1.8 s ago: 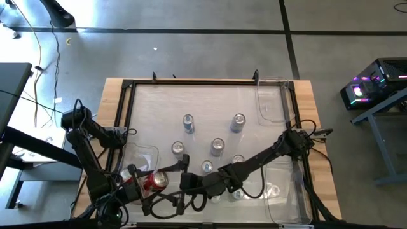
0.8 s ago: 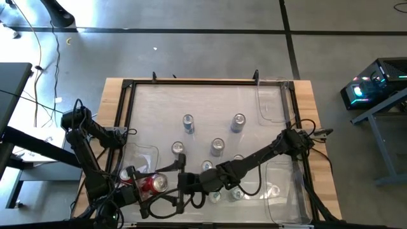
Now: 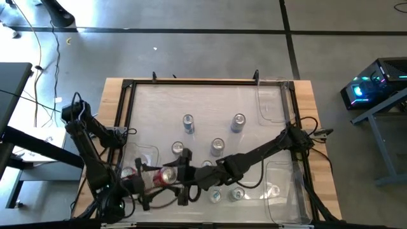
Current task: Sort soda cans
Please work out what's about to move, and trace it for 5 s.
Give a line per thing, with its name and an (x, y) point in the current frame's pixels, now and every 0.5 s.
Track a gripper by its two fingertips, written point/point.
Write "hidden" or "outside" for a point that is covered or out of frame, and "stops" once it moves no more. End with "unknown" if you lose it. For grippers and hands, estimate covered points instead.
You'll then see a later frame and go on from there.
red soda can: (164, 176) (170, 172) (172, 186) (173, 186) (173, 186) (173, 186) (173, 186) (173, 185) (174, 184) (175, 181) (173, 179)
robot's left gripper: (163, 171)/(166, 189) (154, 164)/(157, 181) (154, 164)/(157, 181) (154, 163)/(157, 180) (159, 168)/(162, 185) (177, 183)/(176, 201) (178, 179)/(178, 195) (174, 177)/(177, 192) (177, 174)/(179, 189) (179, 173)/(181, 186) (177, 168)/(177, 183)
robot's right gripper: (160, 183)/(163, 166) (163, 184)/(165, 169) (167, 194)/(168, 180) (167, 194)/(168, 178) (167, 188)/(170, 170) (204, 197)/(211, 178) (208, 199)/(217, 181) stops

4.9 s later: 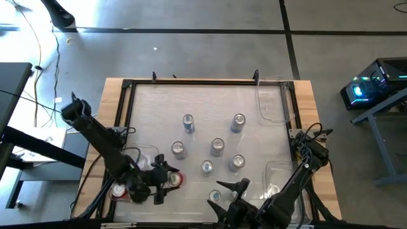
red soda can: (176, 179) (162, 175) (148, 171) (141, 172) (142, 175) stops
robot's left gripper: (180, 171)/(180, 186) (156, 155)/(155, 170) (149, 161)/(148, 174) (146, 166)/(145, 179) (144, 166)/(141, 181) (144, 134)/(146, 148) (145, 136)/(144, 145) (144, 140)/(144, 145) (137, 145)/(137, 145) (135, 148)/(135, 149) (141, 133)/(143, 142)
robot's right gripper: (208, 200)/(216, 181) (208, 200)/(216, 182) (208, 200)/(216, 182) (207, 199)/(215, 180) (207, 198)/(215, 180) (205, 196)/(213, 178) (205, 197)/(213, 179) (205, 197)/(213, 179) (205, 198)/(213, 180) (206, 199)/(213, 181) (222, 198)/(226, 178)

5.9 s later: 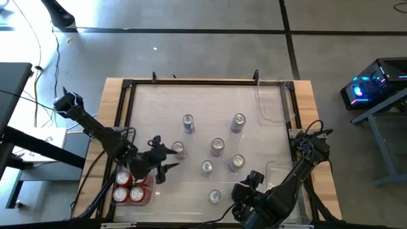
robot's right gripper: (235, 200)/(241, 183) (235, 202)/(242, 187) (232, 201)/(238, 186) (240, 203)/(243, 193) (275, 211)/(282, 202) (294, 215)/(301, 208) (297, 216)/(304, 209) (298, 220)/(307, 210) (302, 219)/(312, 209) (262, 205)/(270, 193) (208, 210)/(210, 195)

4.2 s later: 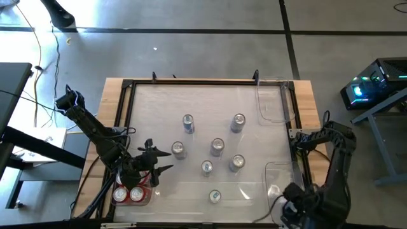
slim blue and silver can: (215, 196) (215, 196) hidden hidden hidden hidden hidden hidden hidden (284, 216) (284, 216)
robot's right gripper: (291, 212)/(301, 202) (231, 206)/(235, 192) (207, 209)/(208, 195) (213, 204)/(213, 189) (210, 202)/(211, 189) (242, 208)/(242, 196) (277, 204)/(282, 194) (279, 215)/(283, 206) (283, 219)/(292, 206) (267, 207)/(276, 193) (218, 197)/(223, 179)

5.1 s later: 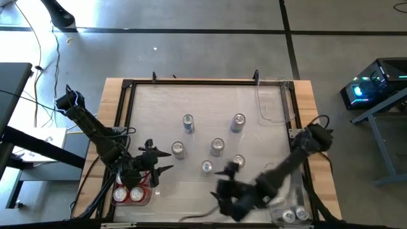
robot's right gripper: (211, 192)/(214, 174) (202, 176)/(204, 160) (203, 176)/(205, 163) (225, 190)/(226, 178) (274, 186)/(279, 176) (289, 187)/(295, 179) (294, 191)/(302, 184) (295, 197)/(302, 191) (293, 198)/(302, 191) (293, 202)/(302, 194) (292, 203)/(301, 195)

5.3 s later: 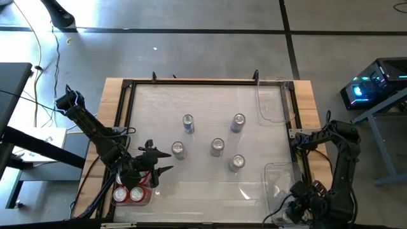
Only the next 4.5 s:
slim blue and silver can: (188, 123) (188, 123) (188, 123) (188, 123) (188, 123) (188, 123) (190, 126) (198, 148) (211, 186) (215, 190)
robot's left gripper: (172, 156)/(173, 166) (172, 156)/(173, 166) (172, 157)/(174, 167) (177, 145)/(180, 154) (188, 119)/(189, 132) (187, 112)/(189, 125) (190, 117)/(192, 127) (199, 137)/(198, 148) (212, 188)/(209, 200) (221, 184)/(218, 196)
robot's right gripper: (291, 203)/(300, 194) (291, 202)/(301, 193) (294, 197)/(305, 186) (271, 187)/(279, 175) (255, 185)/(262, 171) (254, 184)/(261, 170) (254, 185)/(261, 171) (253, 178)/(261, 164) (256, 181)/(264, 168) (255, 185)/(263, 172)

